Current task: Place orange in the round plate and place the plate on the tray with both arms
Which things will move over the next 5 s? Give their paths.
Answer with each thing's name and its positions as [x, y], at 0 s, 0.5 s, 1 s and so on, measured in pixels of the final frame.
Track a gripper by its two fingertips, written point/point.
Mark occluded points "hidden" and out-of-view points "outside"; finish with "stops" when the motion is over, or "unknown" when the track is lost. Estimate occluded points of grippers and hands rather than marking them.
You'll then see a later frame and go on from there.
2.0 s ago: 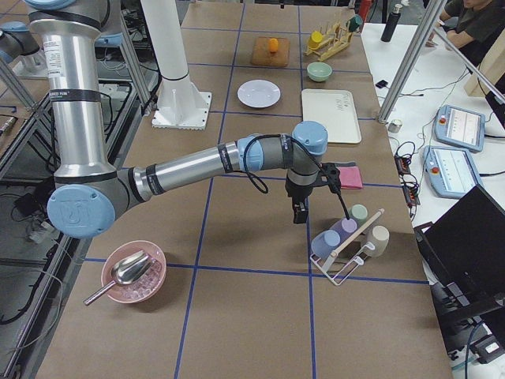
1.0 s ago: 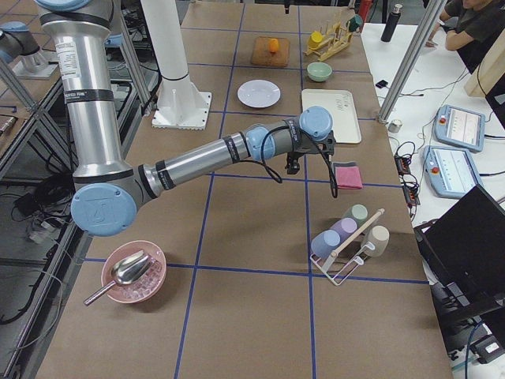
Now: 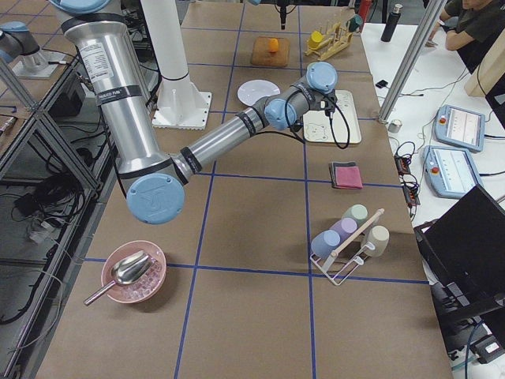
orange: [273, 45] [273, 45] [273, 45] [273, 45] [273, 45] [273, 45] [273, 45] [273, 46] [272, 59] [268, 73] [263, 77]
robot's left gripper: [282, 23]/[282, 30] [282, 24]/[282, 31] [282, 27]/[282, 34] [278, 37]/[279, 44] [276, 39]/[277, 47] [275, 41]/[275, 49] [273, 44]/[273, 51] [274, 45]/[274, 51] [278, 54]/[280, 60] [267, 72]/[270, 78] [261, 77]/[263, 83]
robot's right gripper: [290, 103]/[290, 127] [285, 98]/[286, 119] [272, 87]/[273, 106] [264, 84]/[266, 102] [262, 85]/[263, 102] [261, 86]/[263, 103] [262, 85]/[264, 102] [265, 86]/[267, 103] [267, 86]/[269, 103] [259, 91]/[261, 106] [253, 98]/[254, 112]

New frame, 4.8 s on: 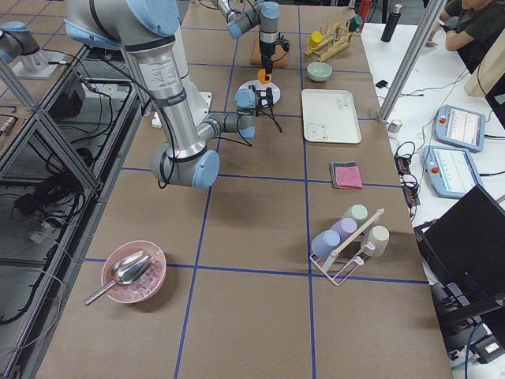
orange: [264, 76] [261, 78] [258, 80] [256, 82] [253, 85] [255, 87] [267, 86] [280, 87] [294, 82] [309, 72] [329, 82]
round white plate: [259, 93] [259, 92] [259, 91] [260, 91] [259, 88] [261, 88] [267, 90] [276, 94] [289, 87] [303, 75] [322, 85]
robot's left gripper: [263, 76]/[265, 82] [259, 78]/[261, 85] [257, 80]/[259, 86] [256, 81]/[258, 88] [256, 78]/[258, 86] [258, 66]/[260, 73] [256, 48]/[257, 55] [260, 37]/[259, 45] [263, 34]/[261, 42] [267, 30]/[265, 39] [274, 25]/[271, 34]
robot's right gripper: [254, 96]/[256, 110] [252, 97]/[254, 110] [253, 98]/[254, 107] [254, 98]/[255, 105] [255, 100]/[255, 102] [256, 98]/[256, 100] [260, 99]/[260, 100] [272, 96]/[271, 97] [281, 85]/[281, 86] [294, 79]/[294, 80] [312, 87]/[312, 88]

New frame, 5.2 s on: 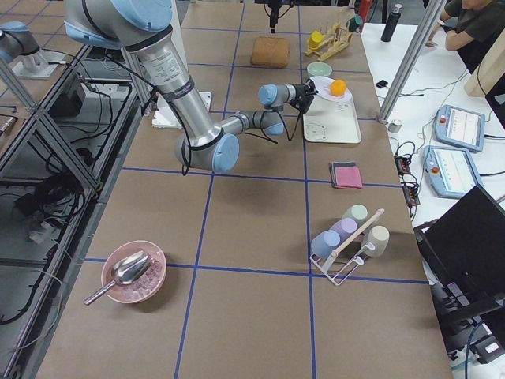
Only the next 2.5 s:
orange: [338, 88] [338, 97] [338, 106] hidden hidden hidden
round white plate: [331, 90] [331, 100] [331, 111] [330, 112] stops
robot's left gripper: [275, 25]/[272, 34] [275, 25]/[272, 34] [275, 24]/[272, 34] [278, 22]/[274, 32] [285, 12]/[280, 21] [284, 3]/[278, 12]
robot's right gripper: [317, 93]/[316, 94] [320, 102]/[318, 106] [321, 98]/[313, 113] [317, 98]/[311, 116] [317, 114]/[317, 133] [311, 147]/[315, 167]

